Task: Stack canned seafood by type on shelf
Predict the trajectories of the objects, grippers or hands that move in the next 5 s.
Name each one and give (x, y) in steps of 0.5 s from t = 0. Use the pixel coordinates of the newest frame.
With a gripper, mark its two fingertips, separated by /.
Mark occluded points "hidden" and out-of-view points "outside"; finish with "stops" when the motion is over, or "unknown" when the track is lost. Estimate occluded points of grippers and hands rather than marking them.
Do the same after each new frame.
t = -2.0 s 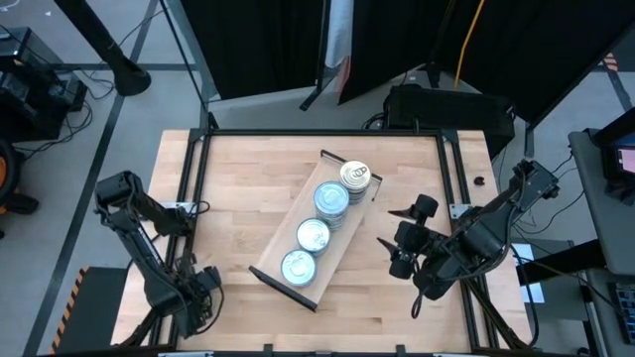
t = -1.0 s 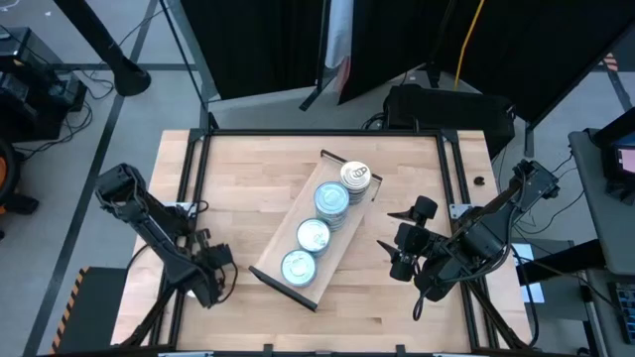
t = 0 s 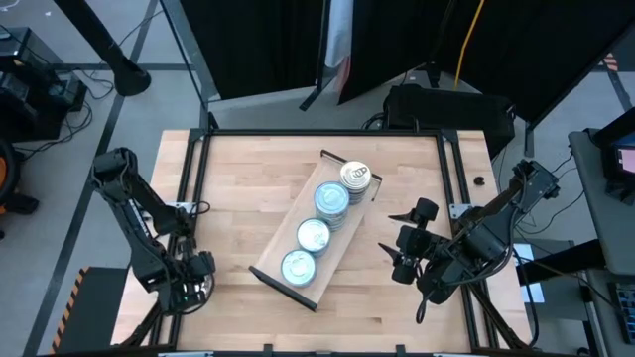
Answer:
blue-labelled can with gold lid: (199, 286) hidden (206, 277) (204, 279) (203, 278) (203, 275) (205, 271) stops
robot's left gripper: (207, 272)/(207, 272) (214, 262)/(214, 262) (218, 259)/(218, 259) (205, 297)/(205, 297) (200, 291)/(200, 291) (201, 291)/(201, 291) (203, 291)/(203, 291) (205, 284)/(205, 284) stops

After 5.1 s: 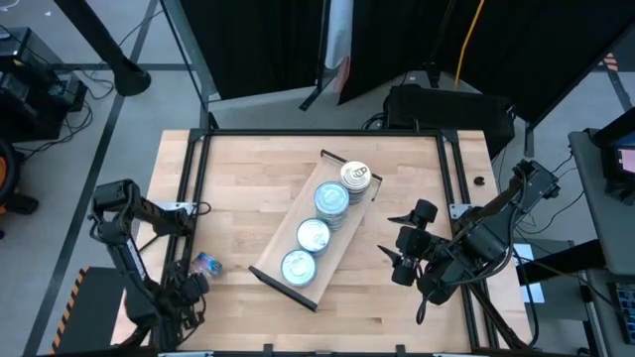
blue-labelled can with gold lid: (205, 267) (206, 267) (205, 267) hidden hidden (233, 269) (273, 197) (316, 175) (346, 157) (351, 149) (358, 163)
robot's left gripper: (200, 288)/(200, 288) (204, 261)/(205, 277) (211, 256)/(202, 280) (214, 250)/(207, 272) (214, 264)/(210, 277) (232, 268)/(227, 285) (265, 170)/(264, 192) (319, 138)/(319, 148) (342, 142)/(342, 148) (346, 139)/(347, 141) (353, 149)/(356, 152)
robot's right gripper: (379, 244)/(388, 219) (379, 246)/(388, 221) (379, 249)/(387, 224) (379, 249)/(387, 224) (377, 251)/(384, 226) (366, 254)/(370, 228) (366, 216)/(380, 193) (361, 203)/(356, 200) (368, 189)/(361, 187) (382, 187)/(384, 173) (386, 190)/(390, 171)

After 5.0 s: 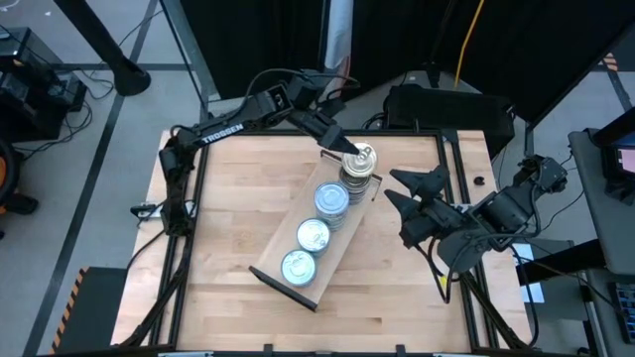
robot's left gripper: (353, 149)/(356, 152) (353, 160)/(356, 163) (351, 157)/(355, 161) (349, 149)/(355, 159) (315, 122)/(315, 144) (289, 184)/(289, 184) (278, 187)/(278, 187) (261, 180)/(261, 180) (256, 191)/(256, 191) (253, 196)/(253, 196) (249, 197)/(249, 197)
robot's right gripper: (386, 190)/(390, 171) (386, 190)/(391, 171) (386, 190)/(390, 172) (385, 192)/(390, 172) (390, 193)/(400, 170) (394, 206)/(394, 205) (404, 205)/(404, 205) (392, 208)/(392, 208) (389, 220)/(389, 220) (390, 219)/(390, 219) (395, 215)/(395, 215)

